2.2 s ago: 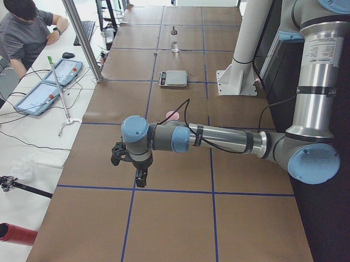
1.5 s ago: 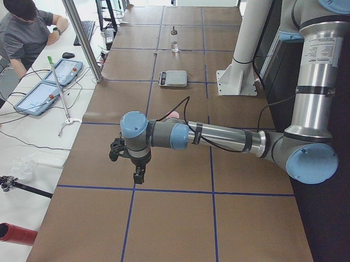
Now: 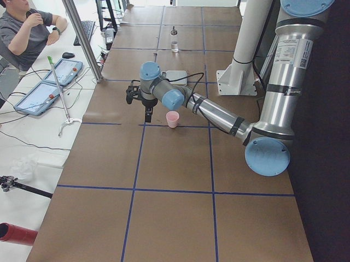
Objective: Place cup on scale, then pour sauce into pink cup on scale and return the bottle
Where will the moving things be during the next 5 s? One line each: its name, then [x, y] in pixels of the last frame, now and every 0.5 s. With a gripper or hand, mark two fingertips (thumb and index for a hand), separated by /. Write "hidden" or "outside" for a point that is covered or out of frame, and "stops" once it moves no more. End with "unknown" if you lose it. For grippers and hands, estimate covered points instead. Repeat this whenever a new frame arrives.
pink cup: [172, 119] [172, 119] [172, 119] [172, 120] [172, 118] [174, 113] [174, 100] [171, 78] [171, 66] [173, 68] [174, 70]
hand on the left: [38, 15]/[41, 15] [32, 23]/[36, 26] [27, 25]/[31, 28] [18, 24]/[23, 26] [13, 24]/[19, 24] [16, 25]/[21, 25] [18, 26]/[24, 24] [19, 26]/[27, 21] stops
hand on the right: [48, 38]/[46, 45] [49, 38]/[49, 45] [76, 20]/[79, 17] [85, 17]/[89, 13] [86, 18]/[91, 16] [87, 19]/[92, 17] stops
robot's left gripper: [150, 122]/[151, 107] [163, 123]/[161, 110] [172, 125]/[170, 112] [176, 128]/[174, 116] [177, 128]/[175, 119] [176, 122]/[176, 122] [178, 103]/[178, 103] [173, 73]/[173, 73] [178, 68]/[178, 68] [179, 71]/[179, 71] [179, 72]/[178, 72]

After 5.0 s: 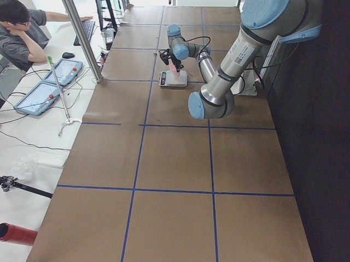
robot's left gripper: [179, 72]/[178, 72] [179, 73]/[178, 71] [183, 69]/[177, 61] [181, 67]/[176, 57] [172, 73]/[169, 62] [169, 76]/[167, 64] [165, 87]/[166, 76] [157, 105]/[163, 94] [153, 111]/[161, 100] stops
robot's right gripper: [170, 4]/[170, 1] [170, 4]/[170, 1] [168, 3]/outside outside [185, 11]/[187, 7] [189, 28]/[190, 23] [185, 38]/[186, 32] [180, 41]/[181, 35] [178, 43]/[178, 36] [177, 44]/[178, 37] [176, 45]/[177, 38]

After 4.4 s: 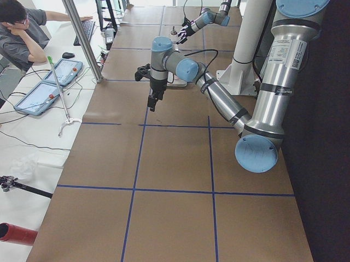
clear glass sauce bottle: [174, 41] [174, 41] [174, 41] [174, 41] [173, 40] [172, 38] [170, 35] [169, 34] [168, 37] [167, 40] [166, 42]
hand on the left: [19, 26]/[27, 20] [18, 26]/[27, 19] [18, 25]/[26, 18] [17, 24]/[25, 17] [17, 23]/[23, 15] [16, 23]/[23, 14] [16, 23]/[23, 14] [16, 22]/[23, 13] stops
robot's left gripper: [153, 111]/[160, 101] [152, 111]/[160, 100] [152, 110]/[160, 100] [152, 110]/[160, 100] [152, 110]/[160, 99] [152, 110]/[160, 99] [152, 112]/[159, 102] [147, 124]/[157, 113] [137, 151]/[149, 137] [131, 167]/[143, 152] [132, 175]/[144, 160]
robot's right gripper: [177, 44]/[178, 37] [176, 45]/[177, 38] [176, 46]/[176, 38] [175, 45]/[175, 38] [174, 45]/[174, 39] [170, 43]/[170, 37] [170, 39]/[169, 34] [167, 39]/[165, 32] [165, 40]/[162, 32] [166, 45]/[164, 36] [167, 48]/[165, 40]

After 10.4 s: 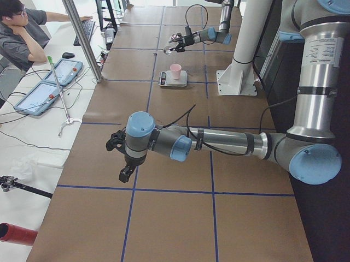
robot's right gripper: [170, 50]/[169, 43] [169, 48]/[168, 42] [169, 44]/[169, 39] [170, 42]/[170, 38] [171, 42]/[171, 38] stops

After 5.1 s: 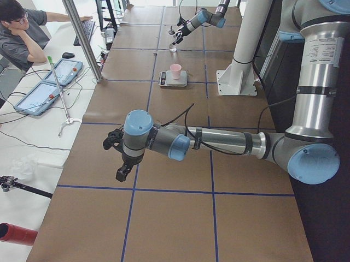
robot's left gripper: [123, 179]/[136, 163] [123, 179]/[136, 163] [123, 179]/[136, 163] [124, 179]/[136, 163] [124, 179]/[136, 163] [125, 181]/[138, 164] [135, 190]/[146, 173] [140, 195]/[150, 177] [142, 199]/[152, 180] stops
robot's right gripper: [173, 44]/[174, 37] [180, 44]/[181, 36] [189, 37]/[189, 29] [185, 24]/[184, 17] [177, 9]/[175, 4] [176, 2]/outside [179, 6]/[177, 2] [177, 9]/[175, 5] [175, 9]/[174, 4] [174, 5]/[174, 1] [174, 5]/[174, 1]

